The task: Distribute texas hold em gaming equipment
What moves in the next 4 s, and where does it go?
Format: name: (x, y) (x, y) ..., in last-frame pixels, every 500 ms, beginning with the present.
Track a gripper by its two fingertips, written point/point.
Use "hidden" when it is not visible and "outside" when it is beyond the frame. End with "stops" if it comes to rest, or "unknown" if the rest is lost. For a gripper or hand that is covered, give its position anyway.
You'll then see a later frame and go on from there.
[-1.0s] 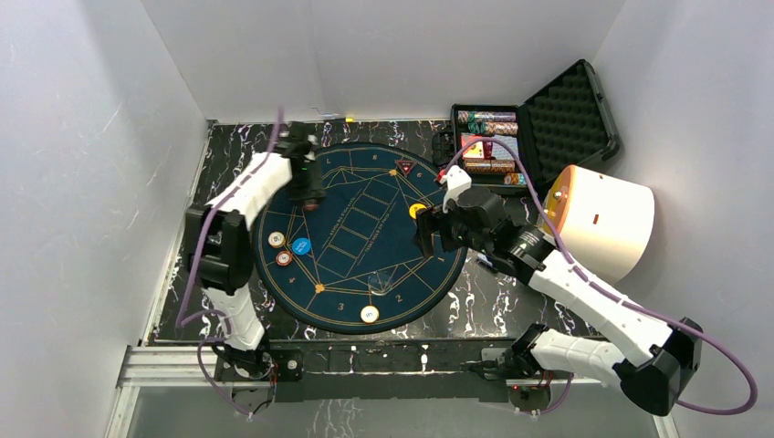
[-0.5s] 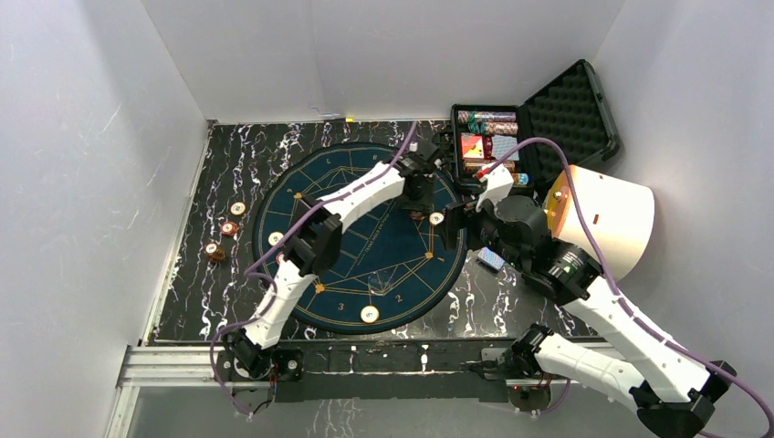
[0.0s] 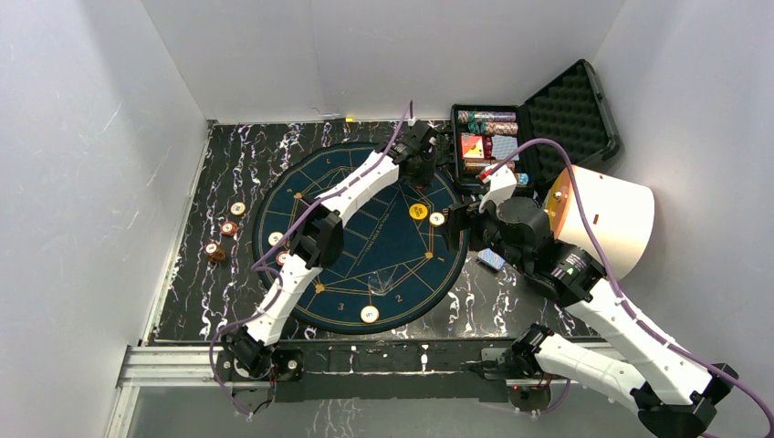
left gripper: (412, 185)/(428, 186) (413, 190)/(429, 191) (385, 195)/(401, 195) (303, 204)/(320, 199) (227, 212)/(245, 203) (226, 219)/(244, 211) (224, 223)/(243, 215) stops
right gripper: (452, 249)/(447, 237) (452, 249)/(447, 237) (449, 250)/(444, 238) (441, 252)/(436, 239) (433, 254)/(428, 241) stops

